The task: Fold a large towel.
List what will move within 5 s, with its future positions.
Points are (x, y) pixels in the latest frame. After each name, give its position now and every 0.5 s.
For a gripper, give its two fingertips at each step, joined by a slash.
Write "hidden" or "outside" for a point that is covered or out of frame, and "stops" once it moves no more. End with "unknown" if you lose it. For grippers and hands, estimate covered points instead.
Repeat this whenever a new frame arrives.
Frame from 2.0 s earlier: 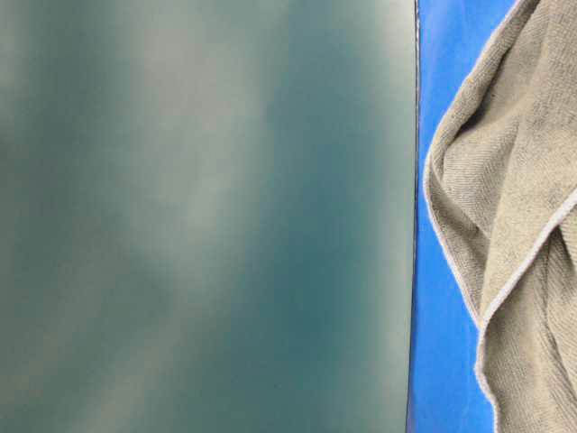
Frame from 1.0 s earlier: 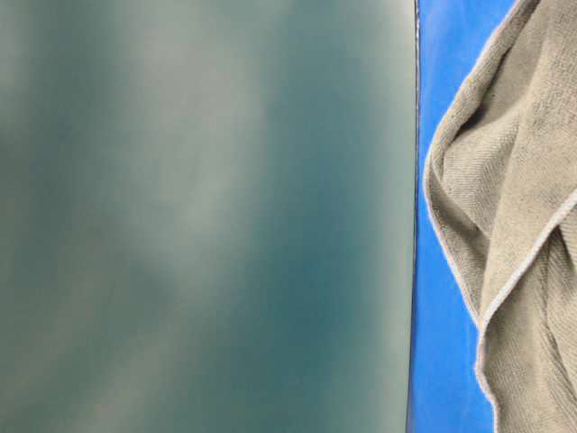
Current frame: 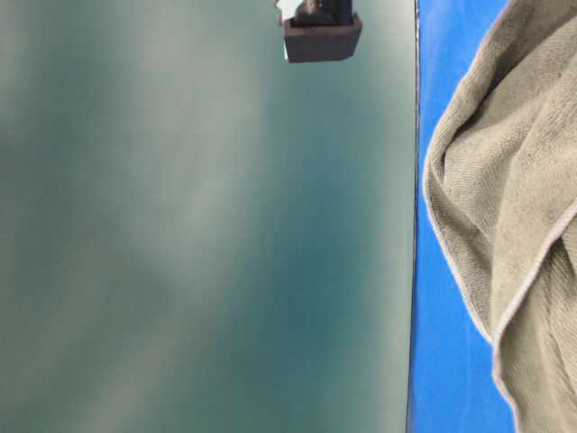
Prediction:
large grey-beige towel: (521, 216) (469, 284) (286, 226) (261, 216) (240, 215) (289, 216) (294, 217) (373, 221) (465, 219) (537, 218) (537, 218)
left gripper: outside outside (32, 408)/(38, 419) outside outside outside outside (180, 418)/(180, 427) outside outside outside

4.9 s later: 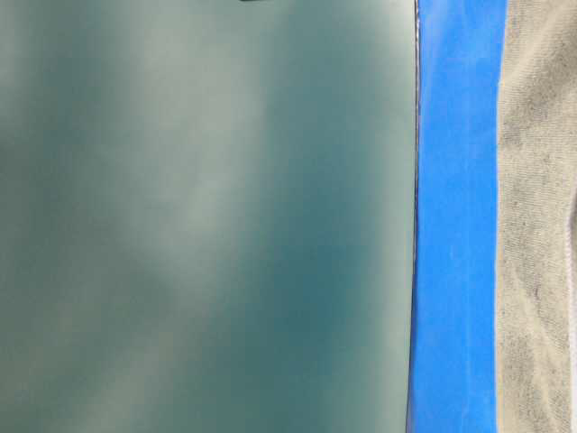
large grey-beige towel: (537, 218) (537, 218) (537, 218) (537, 222) (506, 220) (446, 215) (355, 237) (272, 202) (303, 111) (433, 176) (490, 219)
right gripper: outside outside outside outside outside outside outside (143, 91)/(149, 85) outside (307, 187)/(312, 180) (324, 215)/(329, 209)

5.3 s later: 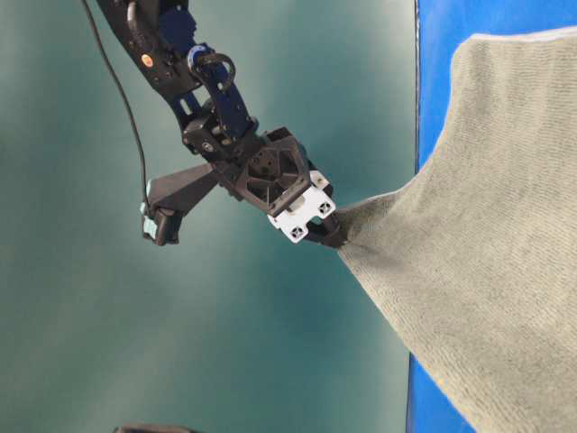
large grey-beige towel: (494, 236) (504, 225) (510, 212) (510, 212) (510, 212) (509, 212) (504, 208) (476, 188) (447, 170) (480, 184) (512, 198)
left gripper: outside outside outside (174, 397)/(182, 401) (304, 315)/(309, 319) (389, 286)/(392, 291) (426, 271)/(429, 277) (349, 260)/(352, 267) (306, 269)/(309, 274) (418, 338)/(421, 341) (530, 407)/(533, 408)
right gripper: (343, 246)/(347, 240) (320, 236)/(324, 230) (239, 155)/(245, 150) (197, 34)/(204, 29) (355, 57)/(360, 51) (423, 83)/(427, 76) (444, 95)/(447, 88) (376, 76)/(381, 69) (315, 64)/(320, 58) (422, 55)/(427, 49) (528, 46)/(535, 39)

